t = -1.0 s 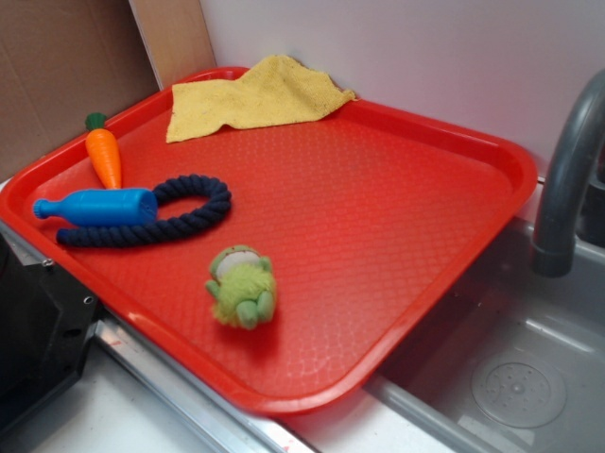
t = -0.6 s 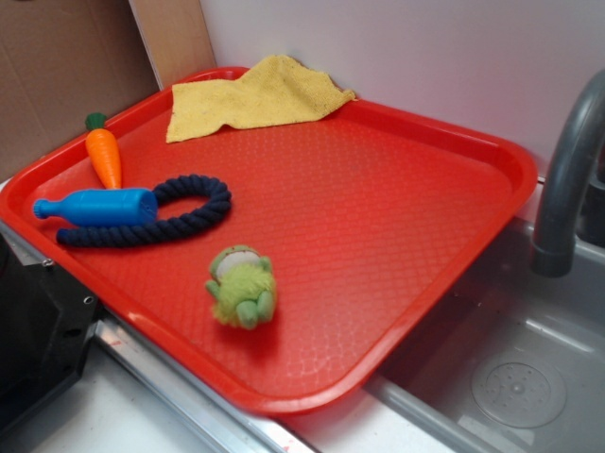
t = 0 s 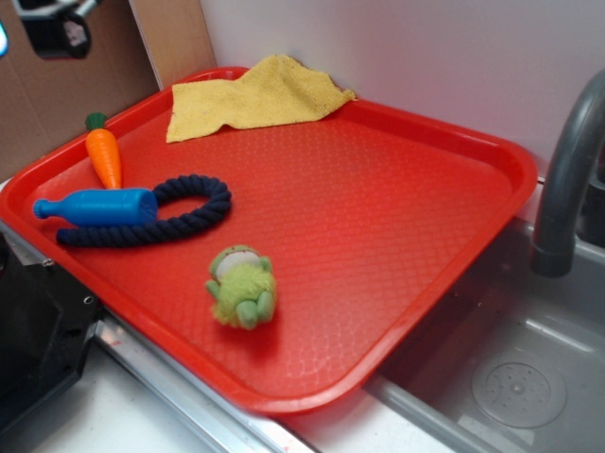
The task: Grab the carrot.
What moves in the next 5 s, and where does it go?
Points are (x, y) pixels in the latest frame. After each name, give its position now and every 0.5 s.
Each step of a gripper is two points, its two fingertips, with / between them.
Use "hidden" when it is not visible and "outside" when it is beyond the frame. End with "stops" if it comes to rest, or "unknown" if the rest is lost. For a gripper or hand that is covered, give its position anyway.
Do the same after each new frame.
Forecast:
orange toy carrot: (104, 153) (104, 153) (104, 153) (120, 151) (99, 156) (86, 155) (88, 160) (86, 157) (85, 157) (89, 160) (106, 171)
robot's right gripper: outside/(64, 56) outside/(59, 51) (35, 111)/(99, 95) (89, 163)/(150, 151) (83, 175)/(124, 168) (49, 94)/(68, 95) (51, 75)/(84, 79) (66, 81)/(112, 101) (82, 107)/(111, 134) (81, 146)/(109, 175) (96, 175)/(131, 195)

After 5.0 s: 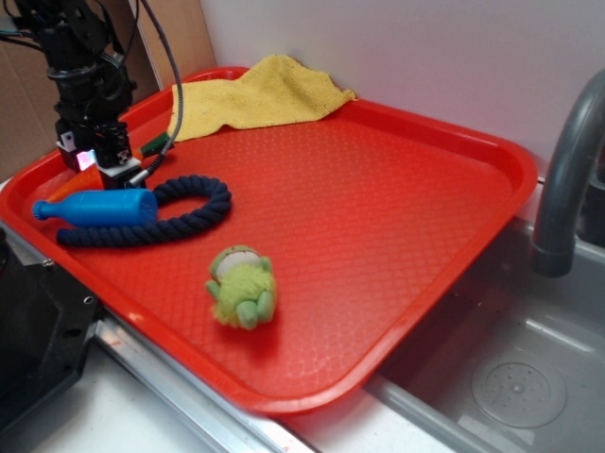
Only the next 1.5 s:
orange toy carrot: (106, 171) (104, 162) (92, 110) (97, 3)
robot's right gripper: (96, 175)/(131, 195) (100, 183)/(130, 193) (89, 117)/(127, 125) outside

